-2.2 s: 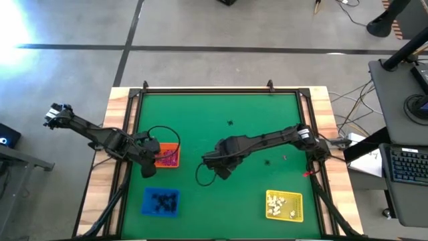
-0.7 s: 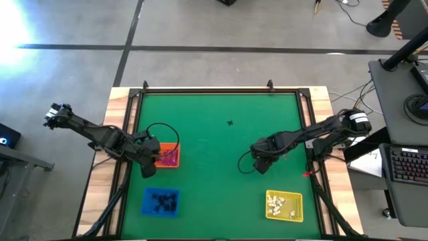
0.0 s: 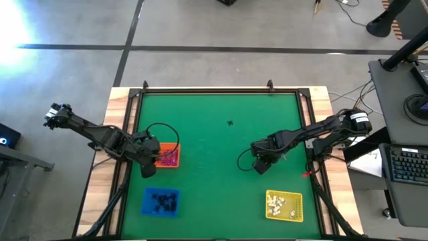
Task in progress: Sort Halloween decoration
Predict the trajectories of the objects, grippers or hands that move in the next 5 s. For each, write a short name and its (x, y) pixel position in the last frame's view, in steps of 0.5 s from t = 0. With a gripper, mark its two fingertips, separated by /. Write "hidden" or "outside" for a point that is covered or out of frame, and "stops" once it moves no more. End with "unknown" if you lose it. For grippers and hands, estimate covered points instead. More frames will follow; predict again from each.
black toy spider: hidden hidden hidden hidden hidden (200, 180) (180, 189) (168, 197) (165, 200) stops
robot's right gripper: (265, 165)/(268, 162) (267, 169)/(270, 166) (269, 167)/(269, 167) (265, 164)/(265, 164) (240, 162)/(240, 162) (207, 174)/(207, 174) (179, 183)/(179, 183) (171, 198)/(171, 198) (172, 198)/(172, 198) (185, 186)/(186, 183) (212, 142)/(214, 139)

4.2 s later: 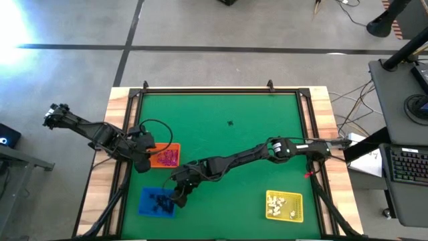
robot's right gripper: (171, 198)/(172, 198) (203, 161)/(204, 158) (217, 134)/(219, 131) (224, 123)/(225, 121) (230, 116)/(232, 115) (228, 123)/(230, 123) (232, 125)/(234, 124) (233, 125)/(233, 125) (231, 121)/(231, 121) (223, 137)/(223, 136) (199, 157)/(199, 157)

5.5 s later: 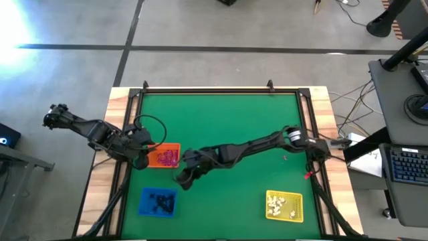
robot's right gripper: (180, 178)/(180, 178) (168, 199)/(168, 199) (171, 197)/(171, 196) (191, 185)/(193, 182) (226, 161)/(229, 158) (251, 162)/(254, 159) (273, 158)/(276, 156) (282, 160)/(285, 158) (285, 161)/(288, 160) (285, 158)/(288, 157) (284, 157)/(287, 156)

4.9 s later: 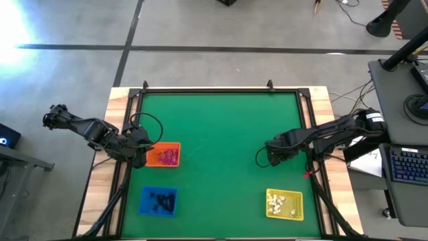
robot's left gripper: (153, 144)/(154, 148) (153, 143)/(154, 147) (153, 143)/(154, 147) (153, 143)/(154, 147) (153, 143)/(154, 147) (153, 143)/(154, 147) (153, 143)/(154, 147) (152, 143)/(154, 146) (152, 142)/(153, 146) (145, 140)/(147, 143) (159, 139)/(159, 143)
robot's right gripper: (283, 158)/(286, 156) (286, 158)/(287, 158) (280, 156)/(280, 156) (257, 152)/(257, 152) (221, 151)/(221, 151) (194, 152)/(194, 152) (176, 156)/(176, 156) (172, 157)/(172, 157) (170, 153)/(172, 151) (195, 163)/(197, 160) (232, 162)/(233, 158)

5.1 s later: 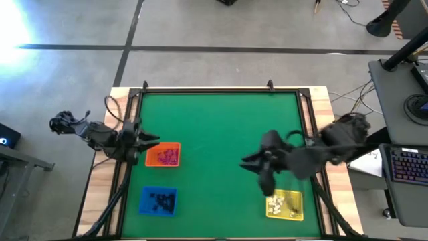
robot's left gripper: (160, 139)/(160, 143) (162, 140)/(161, 144) (158, 130)/(158, 133) (157, 129)/(157, 133) (155, 128)/(155, 131) (155, 128)/(155, 131) (155, 128)/(155, 131) (155, 128)/(155, 132) (158, 132)/(158, 136) (163, 137)/(164, 141) (165, 138)/(166, 142)
robot's right gripper: (239, 166)/(241, 162) (267, 185)/(269, 179) (265, 194)/(266, 191) (262, 202)/(263, 199) outside outside (297, 214)/(294, 210) (305, 200)/(301, 198) (302, 202)/(299, 199) (303, 202)/(299, 199) (305, 199)/(302, 197)

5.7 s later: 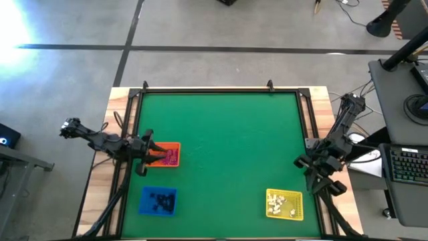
robot's left gripper: (167, 152)/(167, 156) (165, 162)/(163, 166) (165, 162)/(163, 166) (165, 161)/(163, 166) (156, 154)/(154, 159) (156, 156)/(153, 160) (160, 160)/(157, 164) (162, 168)/(160, 172) stops

